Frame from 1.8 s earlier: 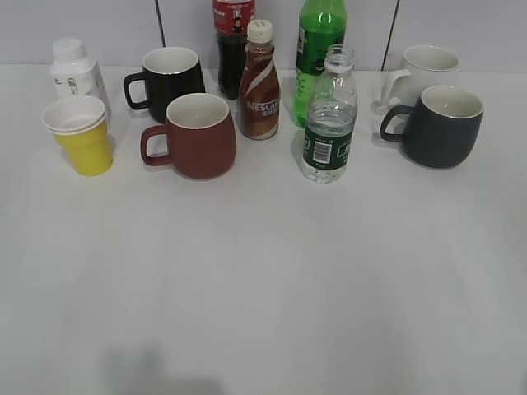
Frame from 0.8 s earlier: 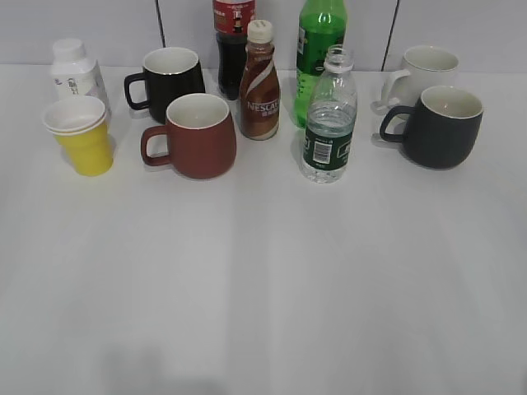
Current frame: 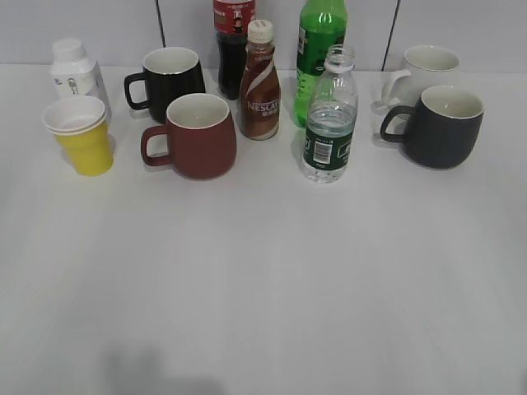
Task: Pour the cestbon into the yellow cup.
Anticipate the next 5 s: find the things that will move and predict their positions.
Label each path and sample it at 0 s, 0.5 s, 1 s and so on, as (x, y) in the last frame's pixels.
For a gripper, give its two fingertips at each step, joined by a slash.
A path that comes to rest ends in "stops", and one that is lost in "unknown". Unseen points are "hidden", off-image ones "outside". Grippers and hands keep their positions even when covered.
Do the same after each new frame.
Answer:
yellow paper cup: (80, 134) (80, 134) (80, 134) (80, 134) (80, 134) (80, 134) (81, 133) (84, 130) (84, 132) (80, 144) (77, 156)
robot's left gripper: outside outside outside outside/(5, 139) (25, 169)/(67, 177) (53, 150)/(94, 161) (70, 134)/(108, 147) (78, 121)/(115, 134) (84, 123)/(111, 133) (71, 130)/(99, 141) (68, 149)/(96, 161)
robot's right gripper: outside outside outside (420, 72)/(463, 59) (390, 101)/(429, 91) (390, 100)/(429, 90) (390, 100)/(429, 90) (390, 99)/(429, 90) (390, 99)/(428, 90) (372, 101)/(410, 86) (366, 109)/(402, 93)

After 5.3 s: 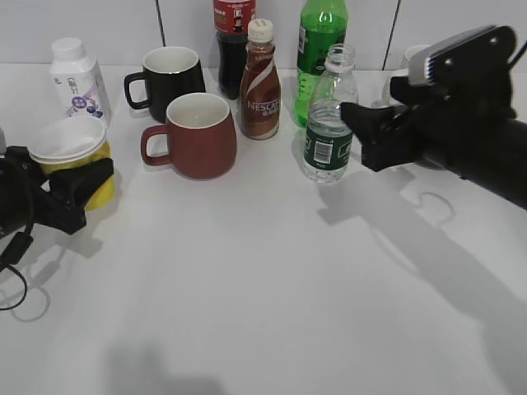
yellow paper cup: (75, 162) (102, 169) (128, 177) (156, 181) (184, 180) (215, 175) (243, 175) (256, 184) (257, 184) (259, 185) (262, 189)
clear water bottle with green label: (330, 118) (331, 116) (332, 115) (329, 111) (320, 102) (317, 87) (317, 76) (313, 84) (312, 91) (312, 97) (312, 99)
robot's left gripper: (79, 152)/(106, 165) (102, 154)/(125, 171) (135, 163)/(156, 184) (170, 155)/(191, 178) (209, 167)/(228, 195) (216, 155)/(235, 181) (253, 164)/(272, 192) (263, 173)/(281, 200) (264, 171)/(282, 198) (264, 173)/(283, 200) (269, 176)/(286, 206)
robot's right gripper: (347, 112)/(389, 91) (318, 134)/(360, 115) (303, 132)/(341, 115) (307, 129)/(335, 118) (298, 130)/(324, 113) (293, 101)/(317, 72) (299, 97)/(319, 61) (297, 104)/(309, 64) (298, 105)/(306, 65) stops

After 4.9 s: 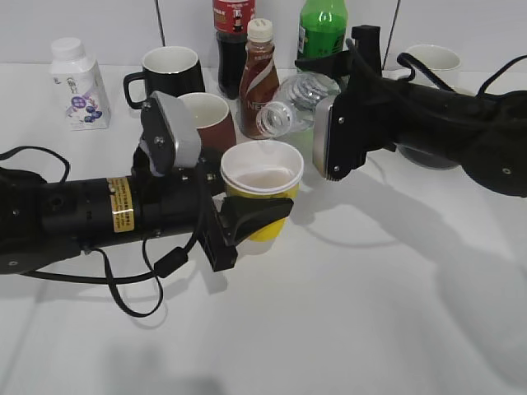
yellow paper cup: (262, 188) (264, 191) (265, 196) (266, 197) (265, 197) (264, 194) (263, 193) (263, 193) (260, 189) (256, 184) (240, 167)
clear water bottle with green label: (312, 99) (312, 98) (313, 97) (313, 96) (313, 95) (313, 93) (313, 91) (313, 90) (314, 82) (315, 73) (321, 54)
robot's left gripper: (268, 176)/(285, 204) (270, 177)/(287, 206) (271, 180)/(288, 210) (273, 183)/(288, 214) (273, 183)/(288, 214) (270, 179)/(287, 209) (270, 179)/(287, 209) (270, 179)/(286, 209) (270, 179)/(286, 209) (268, 177)/(285, 205) (247, 155)/(266, 181)
robot's right gripper: (301, 105)/(303, 65) (303, 104)/(302, 65) (303, 103)/(301, 64) (305, 100)/(302, 62) (304, 97)/(301, 59) (304, 94)/(301, 56) (304, 93)/(301, 55) (304, 91)/(301, 54) (304, 91)/(303, 52) (297, 92)/(311, 52) (295, 85)/(321, 58)

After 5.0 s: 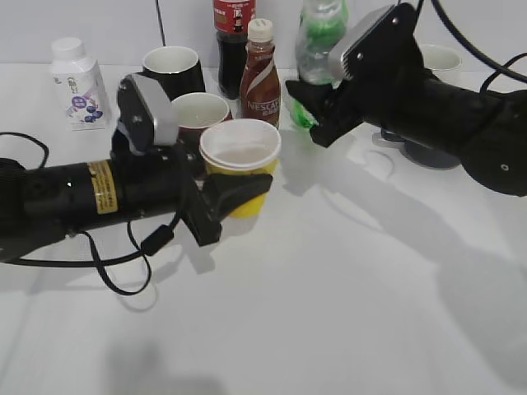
yellow paper cup: (240, 167) (182, 143) (116, 115) (94, 110) (99, 127) (102, 131) stops
clear water bottle with green label: (321, 54) (343, 48) (352, 70) (352, 70) (352, 70) (352, 71) (352, 71) (352, 71) (352, 71) (346, 83) (338, 99)
robot's left gripper: (247, 155)/(266, 181) (188, 130)/(209, 152) (122, 106)/(147, 122) (94, 104)/(121, 116) (102, 121)/(128, 131) (101, 127)/(130, 136) (98, 126)/(133, 137) (96, 126)/(134, 138) (96, 132)/(133, 145) (88, 157)/(126, 169) (63, 152)/(104, 163)
robot's right gripper: (295, 85)/(321, 58) (310, 72)/(341, 57) (318, 87)/(349, 74) (319, 87)/(350, 75) (319, 87)/(350, 75) (319, 88)/(350, 75) (319, 89)/(350, 76) (319, 89)/(350, 76) (319, 89)/(350, 76) (319, 90)/(350, 76) (307, 122)/(335, 109)

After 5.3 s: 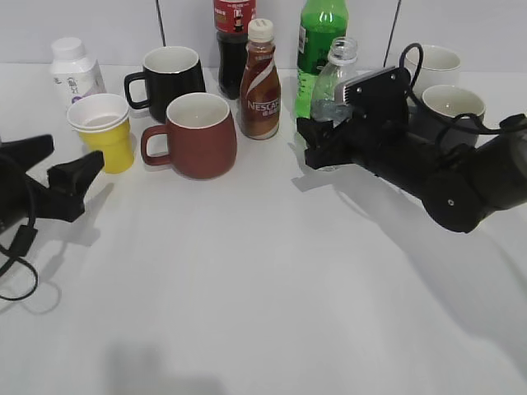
robot's left gripper: (52, 145)/(96, 158) (42, 106)/(88, 123) (20, 83)/(67, 95) outside/(30, 73) outside outside outside outside outside outside outside
robot's right gripper: (303, 125)/(331, 113) (300, 139)/(337, 126) (320, 155)/(360, 143) (347, 193)/(385, 179) (400, 196)/(443, 185) (432, 231)/(473, 218) outside outside outside outside outside

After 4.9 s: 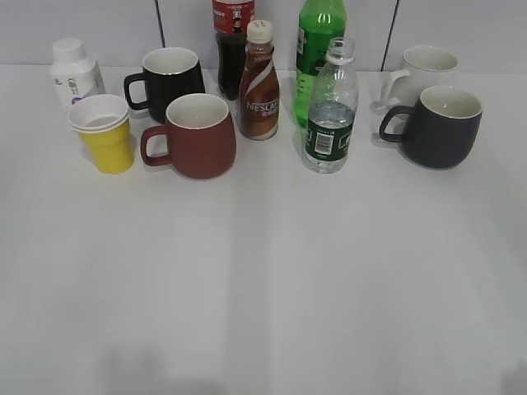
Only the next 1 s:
robot's right gripper: (397, 126)/outside outside outside

